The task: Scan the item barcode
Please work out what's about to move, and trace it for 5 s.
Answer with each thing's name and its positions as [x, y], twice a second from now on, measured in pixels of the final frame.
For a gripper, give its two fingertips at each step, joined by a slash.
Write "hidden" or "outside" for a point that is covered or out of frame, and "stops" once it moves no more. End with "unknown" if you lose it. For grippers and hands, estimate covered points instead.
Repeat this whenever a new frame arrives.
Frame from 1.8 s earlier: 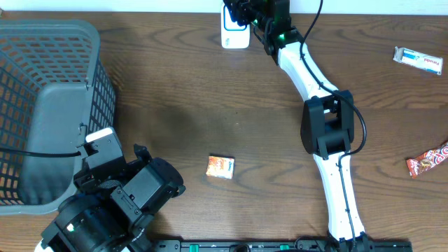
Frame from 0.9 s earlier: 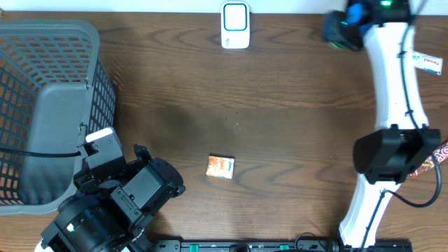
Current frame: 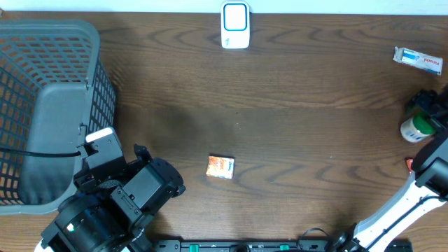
white jar with green lid: [418, 127] [411, 120] [408, 118] stops
small orange packet: [221, 167] [221, 167] [221, 167] [221, 167] [221, 167] [221, 167] [227, 170] [235, 159] [239, 150] [239, 151] [242, 152]
robot's right gripper: [409, 111]/[435, 133] [384, 71]/[411, 95] [247, 92]/[278, 102] [198, 156]/[232, 160] [210, 168]/[242, 169] [204, 164]/[236, 166] [212, 168]/[236, 168] [227, 159]/[251, 160] [230, 139]/[257, 146] [227, 139]/[259, 139] [230, 150]/[258, 154]

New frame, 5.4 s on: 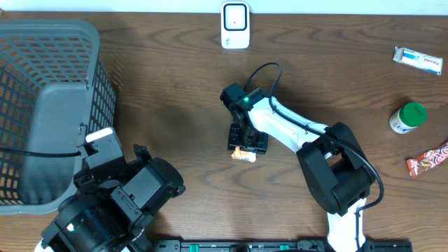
small orange packet: [244, 153] [245, 157] [233, 125] [214, 69] [217, 21] [234, 14] hidden hidden [417, 71] [418, 81] [419, 87]
robot's right gripper: [235, 151]/[253, 153] [231, 159]/[249, 165] [234, 147]/[249, 154] [204, 73]/[217, 75] [209, 17]/[225, 15] [226, 13]/[241, 12] [234, 15]/[246, 15] [350, 15]/[370, 17] [418, 67]/[437, 74] outside outside

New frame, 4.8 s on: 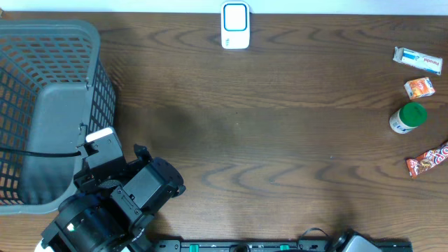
robot's right gripper: outside outside outside outside outside outside outside [334, 169]/[396, 150] [320, 144]/[368, 130] [326, 138]/[367, 135] [323, 143]/[361, 141]

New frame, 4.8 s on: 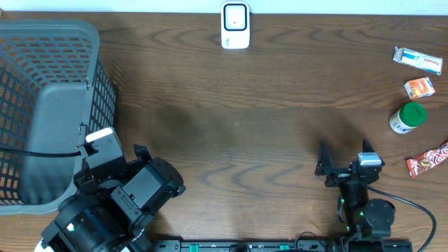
robot's left gripper: [96, 164]/[135, 148] [96, 164]/[135, 148] [96, 164]/[135, 148] [90, 156]/[122, 131] [65, 160]/[76, 131] [92, 168]/[101, 145] [94, 152]/[115, 136] [104, 140]/[131, 132] [116, 147]/[146, 141] stops

